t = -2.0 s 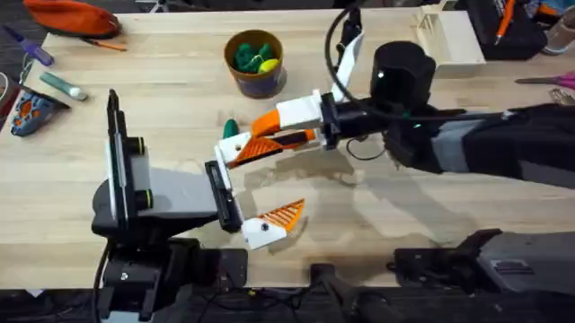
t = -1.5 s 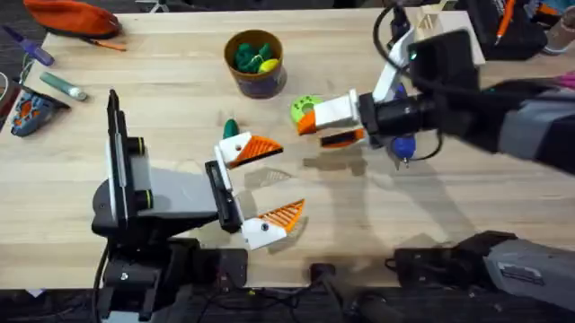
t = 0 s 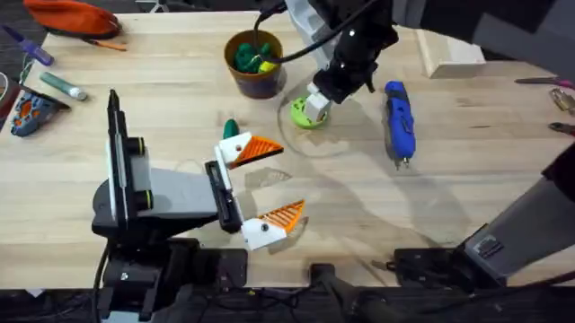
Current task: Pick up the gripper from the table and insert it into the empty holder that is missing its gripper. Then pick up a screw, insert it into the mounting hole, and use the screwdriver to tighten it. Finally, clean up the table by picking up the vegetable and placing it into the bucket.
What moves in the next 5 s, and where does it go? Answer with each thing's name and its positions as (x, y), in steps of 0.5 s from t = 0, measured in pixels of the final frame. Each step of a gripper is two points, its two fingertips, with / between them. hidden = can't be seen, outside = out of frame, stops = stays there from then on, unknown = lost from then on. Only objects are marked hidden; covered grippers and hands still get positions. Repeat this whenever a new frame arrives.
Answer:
right gripper: (309, 120)/(314, 123) (305, 128)/(308, 130) (304, 129)/(308, 131) (307, 126)/(310, 127) (310, 122)/(313, 123) (311, 121)/(314, 122) (311, 121)/(314, 122) (311, 118)/(314, 119) (314, 100)/(317, 102) (317, 83)/(320, 85) (312, 76)/(316, 78)

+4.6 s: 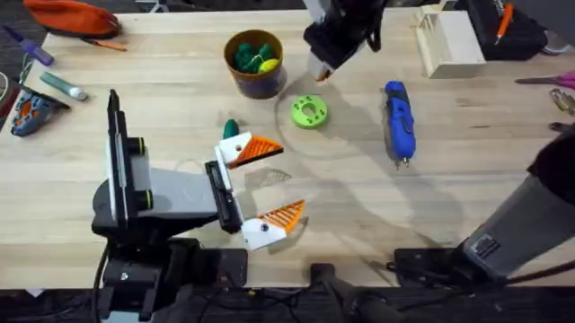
right gripper: (317, 80)/(321, 82) (308, 81)/(312, 82) (286, 105)/(290, 107) (265, 129)/(270, 131) (250, 148)/(255, 150) (245, 157)/(249, 158) (241, 155)/(246, 156) (236, 152)/(241, 154) stops

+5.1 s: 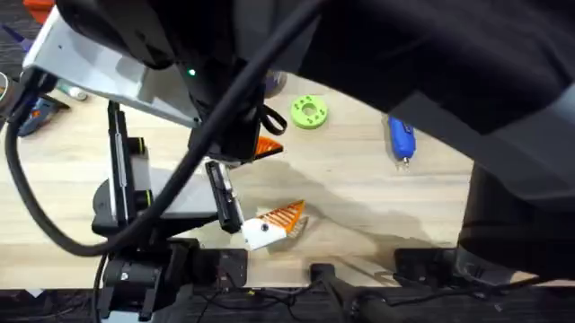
right gripper: (236, 148)/(241, 150) (236, 148)/(241, 150) (236, 148)/(241, 150) (235, 151)/(242, 147) (234, 157)/(243, 144) (229, 175)/(251, 130) (228, 170)/(255, 123) (252, 108)/(284, 79) (304, 98)/(349, 76) (388, 95)/(452, 81) (393, 89)/(457, 78)

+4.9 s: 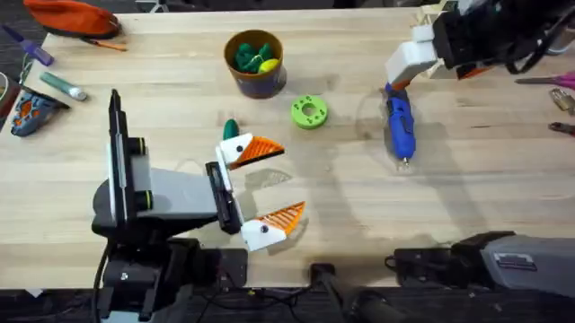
small black screw: (239, 148) (239, 149) (242, 159) (245, 169) (247, 175) stops
left gripper: (285, 151)/(305, 202) (285, 152)/(304, 200) (288, 160)/(300, 190) (292, 168)/(296, 181) (294, 173)/(294, 175) stops
right gripper: (393, 89)/(457, 78) (393, 89)/(457, 78) (391, 90)/(453, 83) (388, 91)/(449, 88) (386, 95)/(442, 95) (382, 105)/(432, 106) (380, 113)/(425, 114) (375, 118)/(420, 117) (375, 118)/(419, 118) (383, 117)/(418, 118) (390, 116)/(418, 118)

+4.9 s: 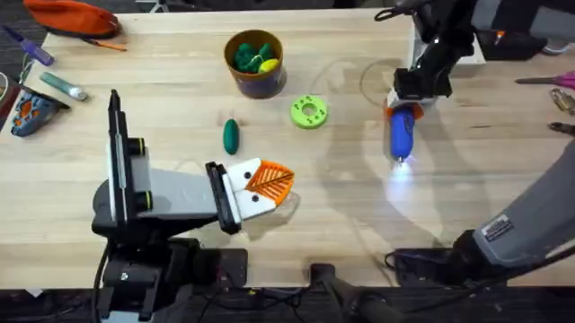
blue electric screwdriver: (402, 121) (404, 124) (414, 90) (424, 53) (404, 22) (379, 17) (355, 17) (327, 23) (307, 45) (327, 58) (338, 64)
right gripper: (390, 116)/(418, 118) (390, 119)/(419, 121) (399, 81)/(430, 85) (406, 29)/(440, 36) (385, 3)/(419, 5) (360, 0)/(389, 0) (337, 0)/(358, 0) (311, 7)/(322, 2) (293, 38)/(290, 15) (314, 61)/(302, 30) (326, 88)/(311, 49)

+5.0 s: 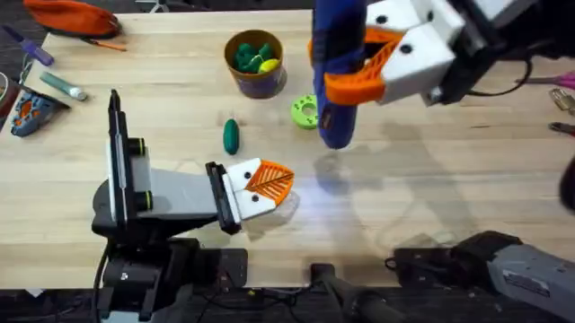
blue electric screwdriver: (338, 64) (313, 43) (311, 26) (299, 17) (291, 17) (271, 34) (239, 60) (211, 83) (207, 91) (202, 95) (201, 97)
right gripper: (326, 88)/(311, 49) (302, 66)/(288, 29) (292, 27)/(293, 4) (280, 15)/(283, 1) (272, 15)/(274, 0) (252, 39)/(254, 9) (224, 83)/(224, 37) (203, 124)/(200, 71) (204, 134)/(198, 81) (198, 136)/(191, 86) (197, 136)/(189, 88)

